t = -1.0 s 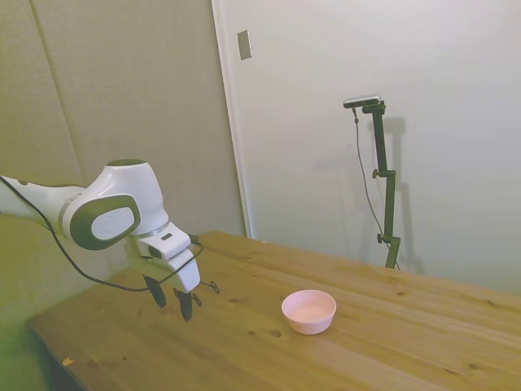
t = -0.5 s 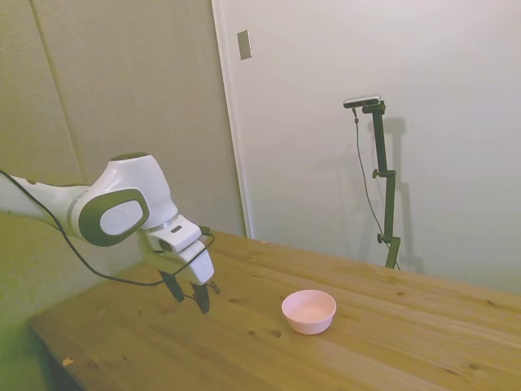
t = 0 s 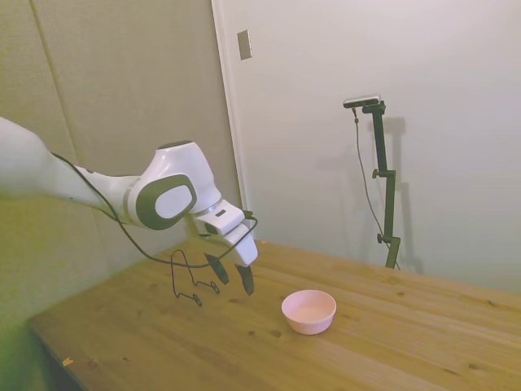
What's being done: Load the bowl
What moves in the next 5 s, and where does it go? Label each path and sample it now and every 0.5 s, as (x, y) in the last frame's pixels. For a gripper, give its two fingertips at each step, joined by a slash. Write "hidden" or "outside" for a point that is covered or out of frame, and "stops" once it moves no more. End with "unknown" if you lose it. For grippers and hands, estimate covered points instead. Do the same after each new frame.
pink bowl: (309, 312) (309, 312) (309, 312) (307, 312) (304, 313) (302, 314) (265, 290) (225, 266) (204, 259) (197, 257) (193, 264)
gripper: (250, 291)/(227, 281) (284, 286)/(262, 276) (293, 306)/(272, 295) (298, 312)/(277, 300) (294, 311)/(281, 304) (288, 307)/(286, 306) (272, 282)/(272, 282) (216, 256)/(216, 256) (191, 244)/(191, 244) (185, 243)/(185, 243) (179, 249)/(179, 249)

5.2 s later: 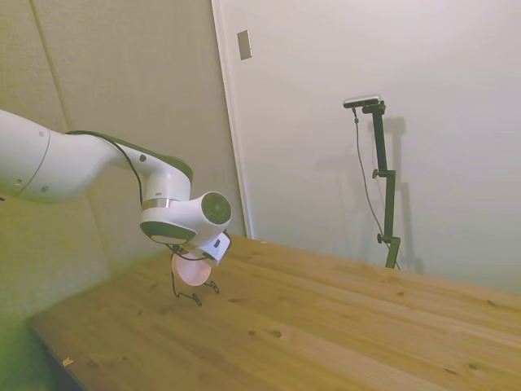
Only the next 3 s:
pink bowl: (191, 266) (189, 274) (188, 276) stops
gripper: (179, 252)/(179, 252) (177, 258)/(177, 258) (176, 260)/(176, 260) (177, 260)/(177, 260) (178, 262)/(176, 261) (179, 263)/(169, 256) (183, 263)/(162, 248)

